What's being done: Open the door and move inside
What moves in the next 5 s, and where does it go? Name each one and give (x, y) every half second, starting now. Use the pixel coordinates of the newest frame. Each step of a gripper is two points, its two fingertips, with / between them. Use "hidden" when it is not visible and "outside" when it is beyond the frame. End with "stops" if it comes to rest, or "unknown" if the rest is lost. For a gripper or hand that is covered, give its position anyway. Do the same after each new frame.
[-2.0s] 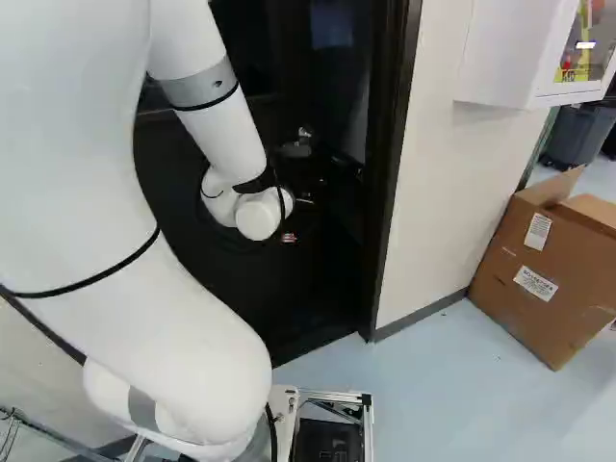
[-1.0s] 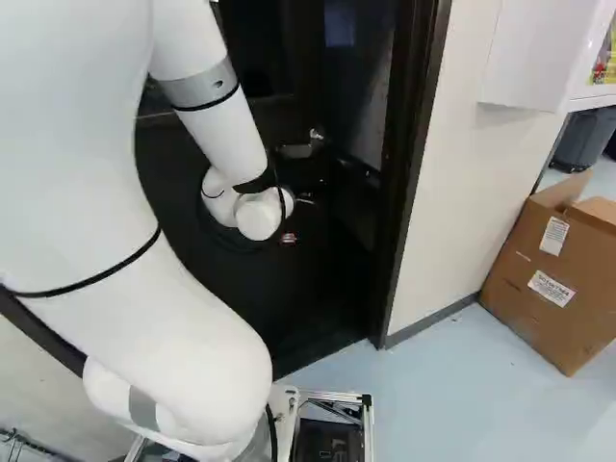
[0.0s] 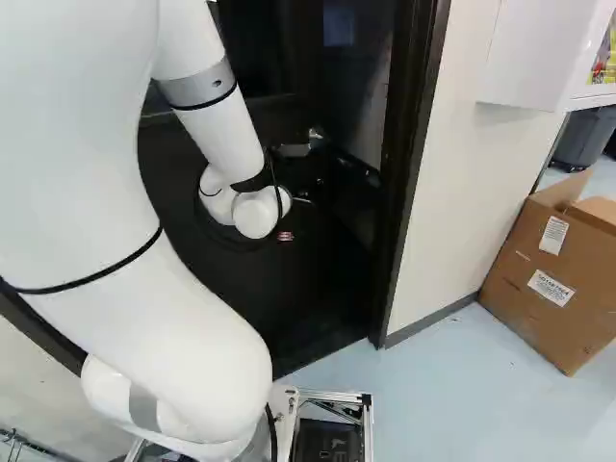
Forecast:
dark door with silver handle: (183, 191) (183, 191) (183, 191) (182, 190) (179, 188) (173, 186) (167, 183) (160, 180) (151, 177) (142, 174) (134, 170)
black robot gripper: (293, 177)/(321, 180) (288, 177)/(316, 180) (284, 177)/(312, 180) (278, 177)/(306, 180) (271, 176)/(298, 179) (262, 174)/(289, 176) (254, 172)/(279, 174) (244, 170)/(268, 171) (230, 170)/(253, 171) (216, 171)/(239, 171) (203, 172)/(225, 171)

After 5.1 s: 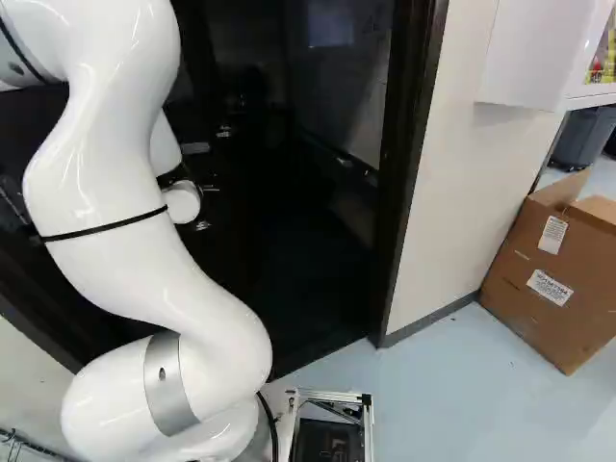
dark door with silver handle: (132, 169) (119, 167) (106, 166) (100, 165) (99, 165) (97, 165) (94, 165) (90, 165) (87, 165) stops
black robot gripper: (200, 172)/(222, 171) (185, 175)/(207, 174) (170, 177)/(192, 176) (168, 177)/(190, 176) (168, 177)/(190, 176) (166, 178)/(187, 177) (162, 178)/(183, 177) (157, 179)/(178, 178) (159, 178)/(180, 177) (167, 177)/(188, 177) (175, 177)/(196, 176)

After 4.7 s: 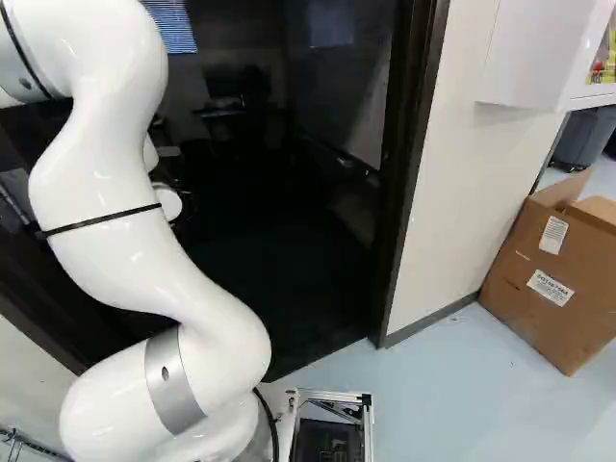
dark door with silver handle: (85, 165) (85, 165) (85, 165) (85, 165) (85, 165) (85, 165) (85, 165) (85, 165) (82, 168) (84, 177) (87, 188)
black robot gripper: (169, 177)/(191, 176) (178, 176)/(199, 175) (200, 177)/(223, 176) (225, 180)/(250, 181) (250, 193)/(280, 194) (266, 205)/(299, 207) (273, 212)/(308, 216) stops

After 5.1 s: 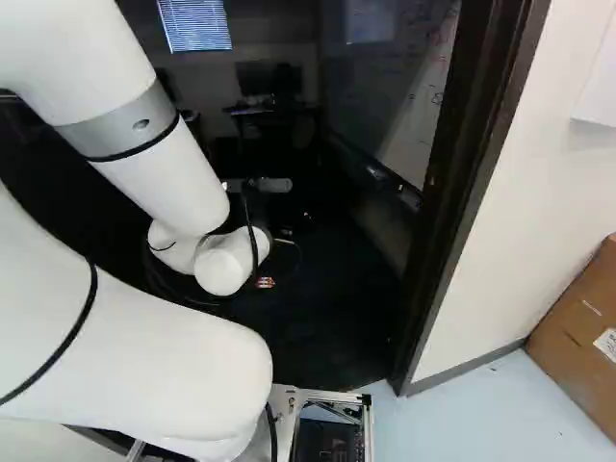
dark door with silver handle: (88, 190) (93, 204) (97, 216) (100, 227) (102, 238) (101, 248) (99, 257) (97, 264) (94, 270) (89, 276) (83, 283)

